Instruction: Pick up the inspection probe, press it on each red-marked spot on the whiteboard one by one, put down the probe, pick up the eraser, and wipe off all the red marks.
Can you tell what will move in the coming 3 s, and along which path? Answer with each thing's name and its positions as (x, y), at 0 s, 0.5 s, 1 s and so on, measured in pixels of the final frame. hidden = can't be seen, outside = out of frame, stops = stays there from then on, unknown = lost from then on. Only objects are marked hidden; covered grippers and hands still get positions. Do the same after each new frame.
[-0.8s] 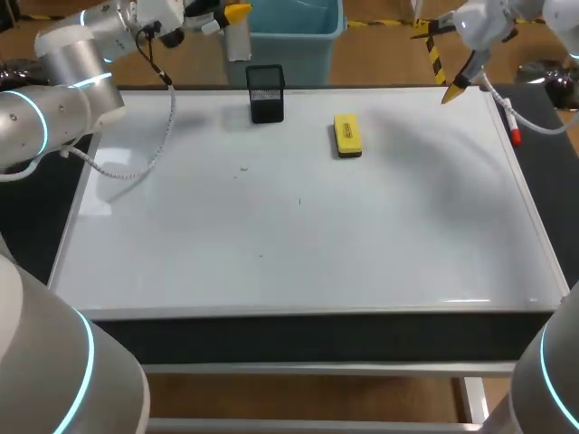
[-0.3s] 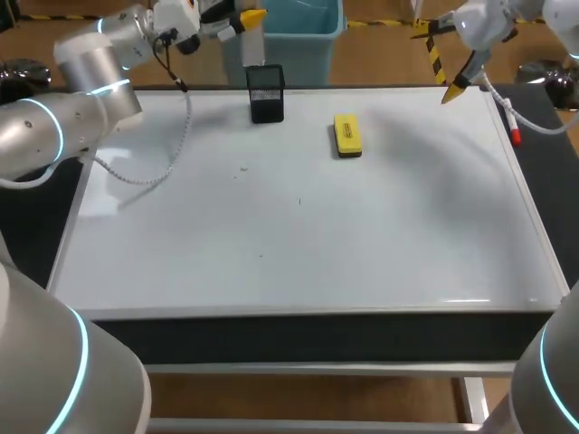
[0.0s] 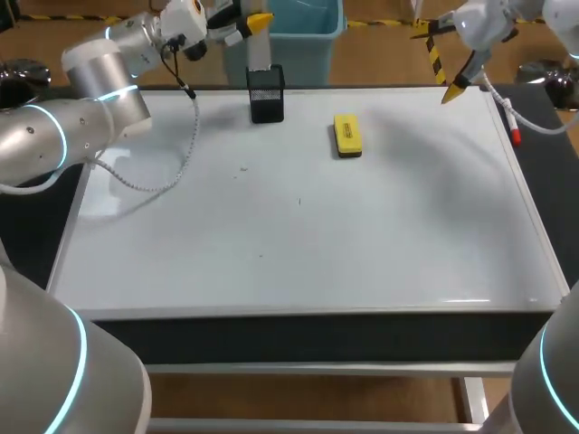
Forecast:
silver cylindrical inspection probe: (257, 28) (258, 35) (259, 42) (261, 52) (266, 61) (268, 70) (266, 71)
robot's left gripper: (263, 4) (265, 15) (265, 22) (268, 32) (274, 44) (277, 48) (271, 45)

